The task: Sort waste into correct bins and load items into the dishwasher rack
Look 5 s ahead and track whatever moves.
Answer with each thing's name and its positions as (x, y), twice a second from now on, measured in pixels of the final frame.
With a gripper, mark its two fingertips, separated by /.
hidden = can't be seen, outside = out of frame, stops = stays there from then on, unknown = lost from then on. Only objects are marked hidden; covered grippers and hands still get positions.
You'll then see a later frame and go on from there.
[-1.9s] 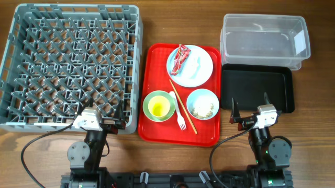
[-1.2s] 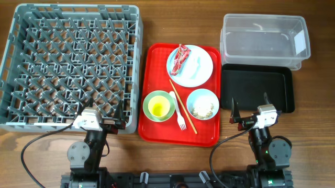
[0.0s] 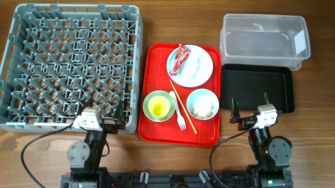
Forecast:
crumpled white napkin: (192, 65) (192, 65) (192, 65) (192, 65) (192, 65) (192, 65) hidden hidden hidden (263, 17) (258, 35)
robot's left gripper: (93, 98)/(120, 101) (94, 99)/(120, 101) (92, 91)/(119, 91) (92, 83)/(119, 81) (94, 87)/(120, 85) stops
robot's right gripper: (234, 98)/(263, 93) (232, 99)/(261, 94) (232, 85)/(260, 83) (235, 61)/(264, 61) (220, 57)/(246, 56) (188, 48)/(211, 47) (186, 69)/(201, 70) (190, 73)/(195, 74) (196, 70)/(196, 70) (252, 29)/(257, 32) (223, 21)/(246, 29)

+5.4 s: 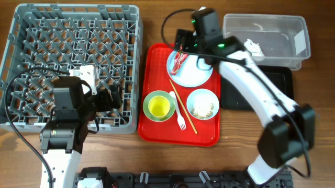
red wrapper: (180, 59) (180, 60) (180, 60) (186, 58) (206, 48) (249, 32) (245, 35) (242, 38) stops
light blue bowl: (203, 104) (203, 104) (203, 104) (203, 104) (203, 104) (203, 104) (203, 104) (203, 104) (204, 104) (208, 103) (219, 91)
rice and food scraps: (203, 108) (203, 108) (203, 108) (203, 108) (203, 108) (203, 108) (203, 108) (203, 108) (204, 108) (209, 106) (220, 94)
robot's right gripper: (177, 39)/(202, 43) (173, 58)/(191, 63) (178, 64)/(186, 66) (183, 68)/(183, 68) (203, 48)/(203, 48) (249, 25)/(262, 35) (228, 48)/(249, 55) (192, 88)/(209, 89) (186, 103)/(195, 103) (191, 106)/(191, 106) (189, 91)/(189, 91)

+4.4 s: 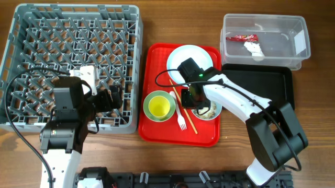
light blue bowl: (206, 105) (217, 93) (228, 82) (238, 80) (245, 80) (248, 76) (250, 72) (253, 68) (252, 68) (249, 73) (249, 70)
rice and food scraps: (206, 109) (218, 97) (229, 85) (241, 85) (249, 94) (251, 97) stops
robot's right gripper: (190, 106)/(191, 106) (190, 98)/(190, 98) (212, 71)/(212, 71) (231, 74)/(232, 74) (248, 71)/(248, 71) (255, 66)/(255, 66) (259, 58)/(259, 58) (260, 57)/(260, 57) (256, 63)/(256, 63) (255, 63)/(255, 63) (258, 57)/(258, 57)

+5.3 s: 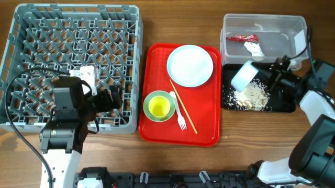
light blue bowl: (244, 76) (227, 74) (213, 70) (201, 64) (191, 58) (192, 63) stops
yellow cup: (159, 107) (159, 107) (159, 107) (159, 107) (159, 107) (159, 107) (159, 107) (158, 107) (157, 106) (158, 94) (164, 67)
robot's left gripper: (94, 89)/(121, 87) (94, 89)/(121, 87) (94, 89)/(120, 87) (94, 89)/(121, 87) (94, 89)/(121, 87) (94, 89)/(120, 87) (94, 89)/(121, 87) (94, 89)/(120, 87) (94, 89)/(121, 87) (96, 87)/(122, 86) (124, 67)/(143, 72)
robot's right gripper: (251, 64)/(251, 64) (230, 61)/(230, 62) (209, 55)/(209, 55) (196, 57)/(196, 57) (177, 63)/(177, 63) (178, 69)/(182, 67) (172, 72)/(184, 68) (165, 97)/(175, 93) (165, 107)/(166, 107) (169, 89)/(169, 89) (187, 57)/(187, 57)

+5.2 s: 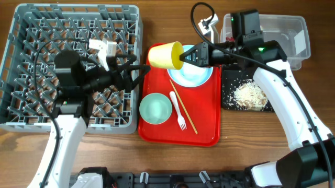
yellow cup: (166, 56) (163, 58) (161, 60) (158, 62) (155, 65) (156, 65) (143, 59) (126, 51) (108, 55) (86, 74) (83, 88)
robot's left gripper: (136, 57)/(148, 67) (145, 55)/(149, 74) (150, 57)/(152, 80) (150, 58)/(152, 79) (150, 60)/(151, 76) (151, 62)/(151, 75) (146, 61)/(146, 70) (119, 54)/(123, 57) (99, 66)/(108, 60) (74, 85)/(86, 77) (73, 94)/(85, 85)
robot's right gripper: (180, 58)/(180, 58) (175, 61)/(175, 61) (175, 62)/(175, 62) (173, 64)/(173, 64) (168, 68)/(168, 68) (168, 66)/(169, 66) (167, 64)/(171, 65) (178, 59)/(189, 62) (204, 66)/(218, 70) (228, 60)/(254, 67) (229, 62)/(255, 68)

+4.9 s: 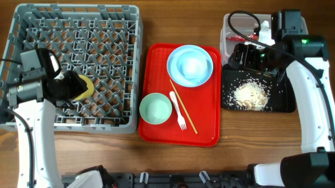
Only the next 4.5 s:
yellow cup: (82, 87) (87, 91) (90, 90) hidden hidden (89, 90) stops
green bowl: (155, 109) (155, 109) (155, 109) (155, 109) (155, 109) (156, 107) (156, 98) (133, 61) (114, 45) (104, 38)
robot's left gripper: (72, 93)/(85, 84) (78, 95)/(90, 87) (74, 96)/(96, 81) (108, 78)/(134, 73) (155, 97)/(174, 100) (167, 111)/(173, 113) (171, 107)/(171, 107) (147, 55)/(147, 55) (118, 44)/(118, 44) (104, 36)/(104, 36)
robot's right gripper: (229, 61)/(255, 68) (229, 62)/(255, 69) (229, 63)/(255, 70) (230, 67)/(257, 74) (243, 70)/(271, 81) stops

